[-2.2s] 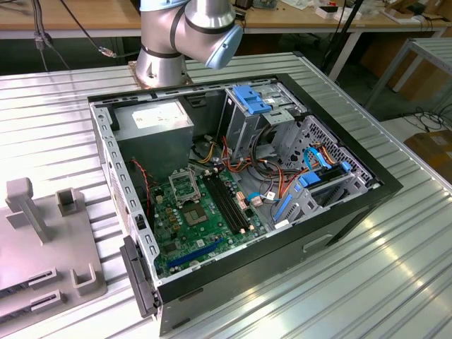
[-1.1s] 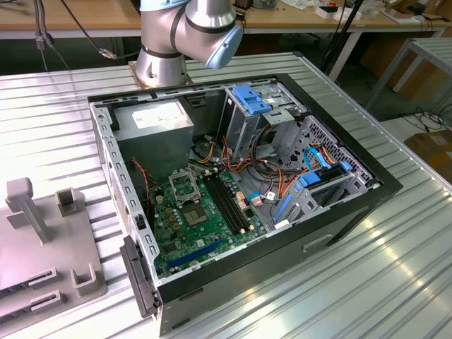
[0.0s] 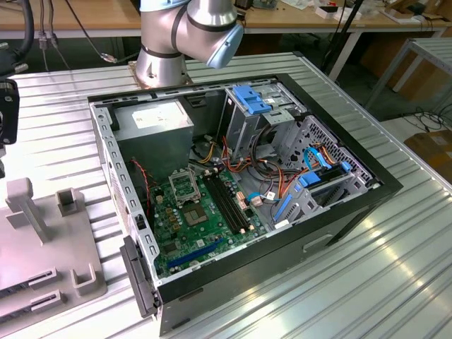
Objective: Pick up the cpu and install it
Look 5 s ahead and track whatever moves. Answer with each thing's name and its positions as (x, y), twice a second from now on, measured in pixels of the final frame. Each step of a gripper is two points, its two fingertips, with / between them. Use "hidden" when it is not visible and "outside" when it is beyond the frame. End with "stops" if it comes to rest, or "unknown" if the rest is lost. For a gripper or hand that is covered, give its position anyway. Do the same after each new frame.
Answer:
square silver CPU: hidden hidden hidden (0, 173) (0, 173) (2, 171) (8, 170) (14, 168) (21, 167) (30, 165) (36, 164)
gripper: outside (3, 171)/outside (9, 170)/outside (10, 170)/outside (10, 170)/outside (17, 168)/outside (25, 167)/outside (33, 165)/outside (42, 163)/(2, 173) (48, 162)/(10, 171) (55, 161)/(17, 170)

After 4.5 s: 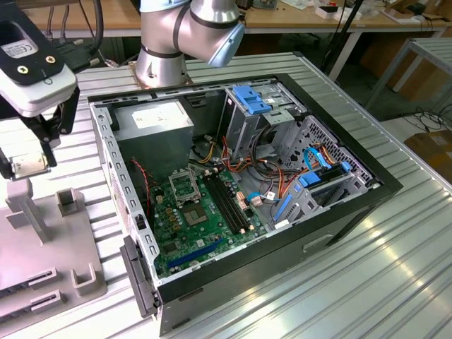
square silver CPU: (30, 165) (36, 164) (44, 162) (54, 160) (63, 158) (72, 156) (81, 154) (88, 153) (96, 151) (103, 150) (111, 148)
gripper: (48, 162)/(10, 171) (55, 161)/(17, 170) (62, 159)/(25, 168) (72, 157)/(36, 166) (81, 155)/(46, 164) (88, 154)/(54, 163) (97, 152)/(63, 161) (105, 151)/(72, 159) (112, 149)/(80, 157) (119, 148)/(88, 156) (125, 147)/(94, 154)

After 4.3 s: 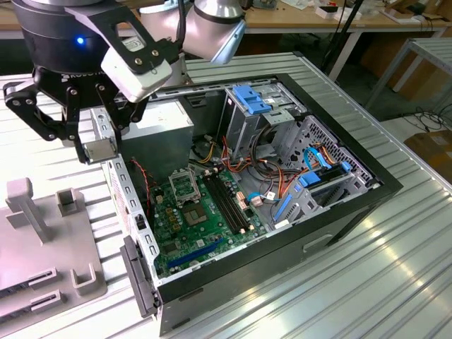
square silver CPU: (100, 150) (108, 149) (115, 147) (122, 146) (130, 144) (136, 143) (142, 142) (148, 141) (155, 140) (161, 139) (167, 138)
gripper: (116, 149)/(85, 156) (123, 147)/(92, 155) (130, 146)/(100, 153) (137, 145)/(107, 152) (143, 143)/(114, 151) (152, 142)/(124, 149) (160, 140)/(132, 147) (163, 140)/(136, 146) (168, 139)/(142, 145) (174, 138)/(147, 144) (179, 137)/(153, 143)

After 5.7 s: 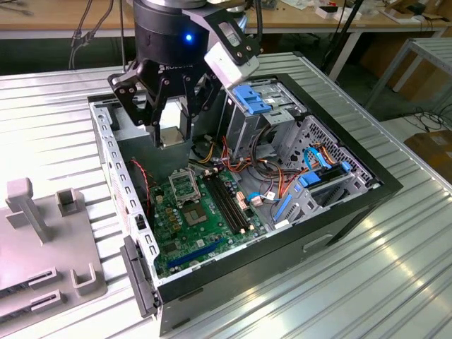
square silver CPU: (172, 136) (172, 136) (172, 136) (176, 136) (185, 134) (195, 133) (203, 131) (205, 131) (207, 131) stops
gripper: (183, 136)/(157, 142) (183, 136)/(157, 142) (183, 136)/(157, 142) (185, 136)/(160, 142) (194, 134)/(169, 140) (207, 131)/(183, 137) (213, 130)/(191, 136) (216, 129)/(194, 135) stops

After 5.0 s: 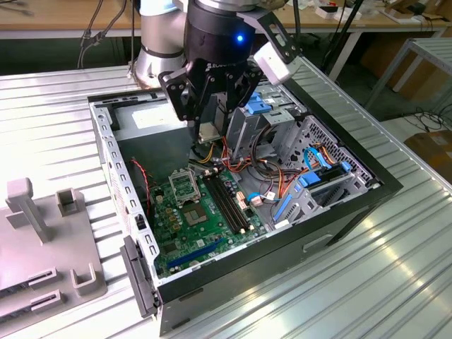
square silver CPU: (208, 132) (209, 134) (210, 136) (211, 138) (212, 139) (212, 139) (214, 141) (215, 144) (216, 146) stops
gripper: (218, 131)/(195, 137) (219, 133)/(196, 139) (220, 135)/(197, 141) (220, 136)/(198, 143) (221, 137)/(198, 144) (221, 138)/(198, 144) (222, 139)/(199, 145) (224, 143)/(201, 149) (225, 146)/(202, 153) stops

